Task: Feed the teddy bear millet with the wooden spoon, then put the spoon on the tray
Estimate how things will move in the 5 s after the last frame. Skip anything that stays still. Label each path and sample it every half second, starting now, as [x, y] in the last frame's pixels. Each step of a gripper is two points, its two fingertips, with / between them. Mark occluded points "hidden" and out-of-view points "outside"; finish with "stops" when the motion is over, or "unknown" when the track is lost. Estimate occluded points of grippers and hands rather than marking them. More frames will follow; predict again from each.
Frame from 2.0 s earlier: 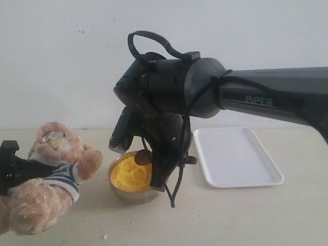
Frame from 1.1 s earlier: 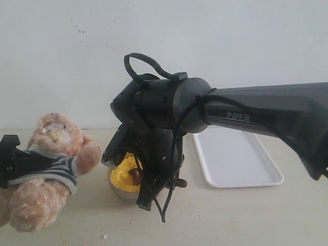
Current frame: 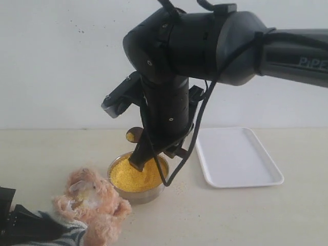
teddy bear in striped sweater: [74, 219] [75, 218] [75, 216] [71, 212] [70, 211] stops
dark wooden spoon: [154, 143] [154, 149] [154, 154] [146, 178] [123, 176] [107, 175] hidden hidden hidden hidden [147, 121]
robot's left gripper: outside/[65, 233] outside/[65, 234] outside/[66, 229] [60, 238]/[67, 220] [60, 237]/[67, 219] stops
robot's right gripper: [169, 157]/[174, 150] [160, 162]/[166, 156] [171, 168]/[177, 160] [179, 199]/[186, 191] [124, 198]/[130, 186] [137, 186]/[141, 174] [139, 184]/[141, 171] [143, 180]/[145, 168] [142, 184]/[143, 172] [148, 177]/[149, 165] [161, 142]/[168, 134]

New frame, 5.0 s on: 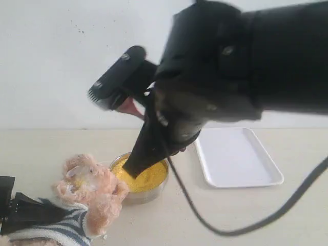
dark wooden spoon: [147, 121] [212, 114] [274, 118] [260, 123] [238, 133] [225, 139] [220, 148] [220, 155] stops
robot's right gripper: [161, 142]/[168, 134] [222, 132]/[231, 128] [286, 134]/[295, 130] [276, 136]/[284, 133] [245, 148]/[252, 145] [231, 157]/[237, 155] [227, 163]/[232, 160] [227, 170]/[232, 168] [220, 173]/[239, 165] [213, 134]/[250, 121] [286, 122]/[289, 122]

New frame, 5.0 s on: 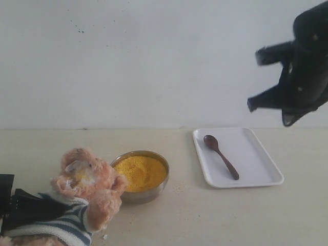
robot's right gripper: [286, 122]/[289, 122] outside outside stops

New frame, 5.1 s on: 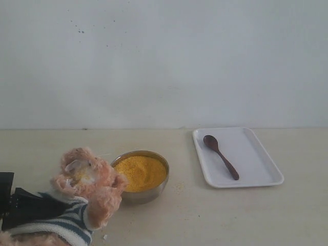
teddy bear in striped sweater: [66, 204] [66, 204] [65, 199] [66, 206] [68, 214] [69, 221] [67, 218] [64, 213] stops
robot's left gripper: [62, 227]/[67, 210] [62, 227]/[67, 210] [62, 218]/[67, 202] [64, 204]/[70, 190] [62, 235]/[71, 222] [56, 242]/[77, 212] [55, 214]/[69, 176] [11, 192]/[22, 150] outside outside outside

